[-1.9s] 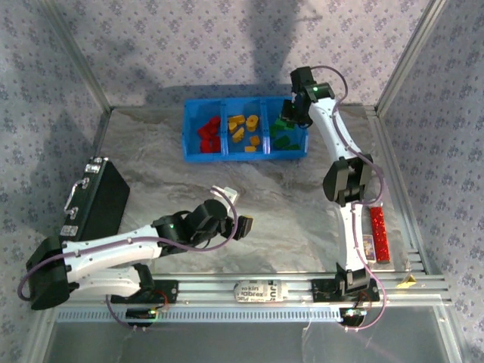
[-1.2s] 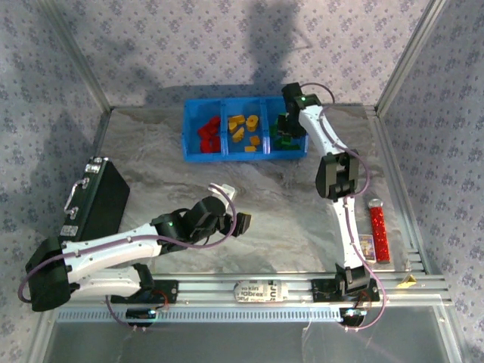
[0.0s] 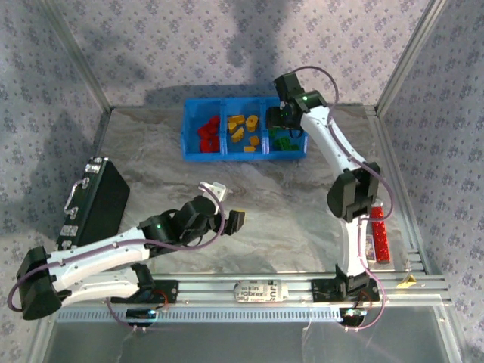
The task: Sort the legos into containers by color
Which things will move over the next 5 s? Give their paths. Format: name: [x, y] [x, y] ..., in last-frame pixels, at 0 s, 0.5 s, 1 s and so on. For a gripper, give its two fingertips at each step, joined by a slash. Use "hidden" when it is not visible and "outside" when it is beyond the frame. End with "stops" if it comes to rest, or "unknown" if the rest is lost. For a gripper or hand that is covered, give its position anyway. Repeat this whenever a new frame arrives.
robot's left gripper: [218, 202]/[241, 212] [212, 200]/[237, 209] [196, 188]/[225, 197] [172, 176]/[203, 182] [155, 179]/[186, 183] [147, 186]/[177, 188] [141, 188]/[171, 188] [134, 192]/[163, 191] [129, 198]/[158, 194] [122, 202]/[151, 194] [120, 199]/[148, 190]
robot's right gripper: [273, 123]/[294, 124] [282, 132]/[306, 131] [298, 146]/[329, 146] [315, 161]/[347, 160] [326, 174]/[358, 175] [327, 189]/[358, 190] [329, 195]/[359, 198] [332, 201]/[361, 205] [333, 201]/[362, 207] [339, 196]/[367, 204] [336, 195]/[364, 202]

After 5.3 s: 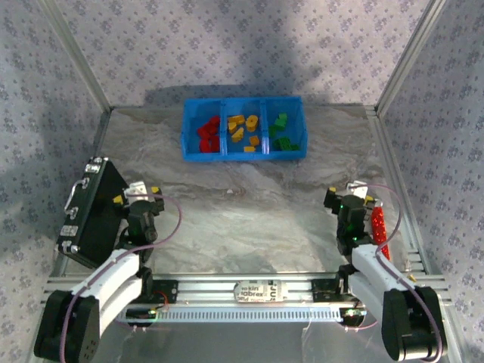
robot's left gripper: [122, 197]/[150, 190] [128, 192]/[156, 187] [127, 187]/[155, 182] [125, 184]/[153, 178] [120, 184]/[148, 175] [125, 185]/[152, 178] [139, 181]/[166, 180] [131, 169]/[157, 166] [136, 175]/[162, 172] stops
robot's right gripper: [336, 190]/[363, 197] [333, 181]/[360, 187] [334, 175]/[360, 181] [329, 175]/[355, 179] [324, 172]/[351, 174] [323, 173]/[349, 174] [325, 172]/[352, 174] stops

